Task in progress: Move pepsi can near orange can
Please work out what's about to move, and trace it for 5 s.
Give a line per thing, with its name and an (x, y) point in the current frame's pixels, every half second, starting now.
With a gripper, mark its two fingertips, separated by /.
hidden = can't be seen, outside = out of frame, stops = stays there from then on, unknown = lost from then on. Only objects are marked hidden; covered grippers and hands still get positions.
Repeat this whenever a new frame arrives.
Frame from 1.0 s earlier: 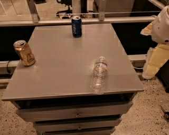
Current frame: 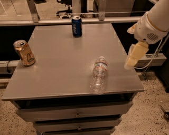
blue pepsi can: (77, 27) (77, 27) (77, 27) (77, 27) (77, 27) (77, 27) (77, 27) (77, 26) (78, 25) (76, 25) (71, 26)
robot gripper: (127, 67)/(128, 32) (110, 55)/(114, 24) (104, 51)/(110, 22) (97, 47)/(107, 20) (88, 40)/(101, 17) (79, 34)/(90, 17) (71, 32)/(81, 18) (71, 30)/(79, 19) (73, 26)/(77, 21) (71, 25)/(74, 20) (66, 27)/(69, 21)

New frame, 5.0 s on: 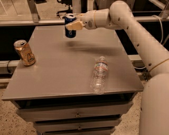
blue pepsi can: (71, 26) (66, 28) (64, 30) (54, 37) (47, 43) (43, 43) (41, 45) (39, 47) (37, 49) stops
robot gripper: (66, 27)/(69, 21) (62, 29)/(65, 22) (60, 30)/(62, 23) (50, 39)/(52, 31) (43, 44)/(45, 36) (39, 45)/(41, 37) (36, 47)/(39, 38) (34, 49)/(36, 38) (31, 51)/(34, 38) (37, 55)/(40, 30) (45, 49)/(48, 23)

